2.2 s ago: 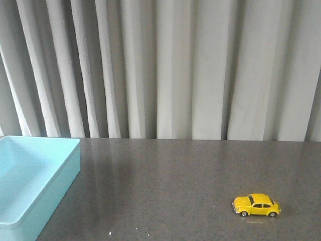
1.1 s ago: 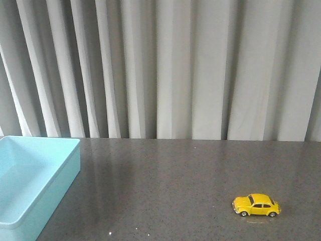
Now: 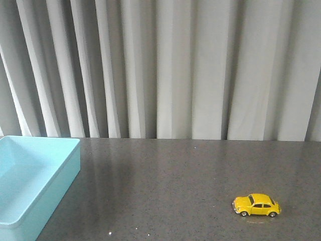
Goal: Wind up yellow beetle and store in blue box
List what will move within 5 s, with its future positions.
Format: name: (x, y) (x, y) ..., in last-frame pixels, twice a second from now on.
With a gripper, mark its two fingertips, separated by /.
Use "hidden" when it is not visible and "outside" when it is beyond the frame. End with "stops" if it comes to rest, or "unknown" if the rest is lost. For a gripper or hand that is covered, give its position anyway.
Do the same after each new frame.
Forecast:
yellow toy beetle car: (256, 205) (256, 205) (256, 205) (256, 205) (256, 205) (256, 205) (256, 205) (254, 206) (264, 205) (289, 205) (303, 205)
left gripper: outside outside outside outside (30, 237)/(26, 235) (16, 229)/(13, 227) (10, 225)/(7, 223) (10, 225)/(7, 223) (10, 226)/(7, 224) (9, 230)/(6, 228) (8, 234)/(5, 232)
right gripper: outside outside outside outside (306, 224)/(315, 234) (273, 203)/(295, 209) (253, 199)/(282, 201) (247, 202)/(276, 205) (257, 201)/(287, 206) (283, 202)/(306, 207) (303, 193)/(320, 198)

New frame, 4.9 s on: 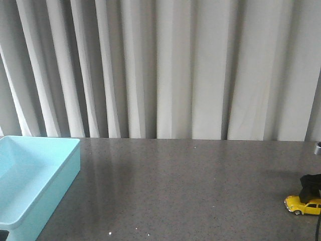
yellow toy beetle car: (308, 205) (286, 204) (151, 197) (121, 198) (92, 198) (92, 198) (93, 198) (96, 198) (103, 192) (86, 169) (35, 153)
left gripper: (8, 233)/(6, 231) (7, 235)/(5, 233) (7, 235)/(5, 233) (37, 234)/(37, 219) (66, 233)/(70, 204) (81, 216)/(86, 199) (88, 209)/(92, 197) (89, 209)/(92, 198) (95, 203)/(95, 192) (81, 177)/(76, 168) (34, 160)/(27, 152)
right gripper: (303, 202)/(320, 207) (303, 165)/(320, 170) (279, 191)/(307, 207) outside outside outside outside outside outside outside outside

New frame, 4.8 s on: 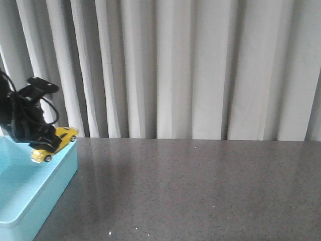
yellow toy beetle car: (54, 144) (7, 167) (14, 185) (18, 194) stops
left gripper: (54, 151)/(46, 143) (7, 172)/(0, 166) (16, 188)/(6, 183) (23, 192)/(5, 186) (19, 163)/(0, 160) outside outside outside outside outside outside

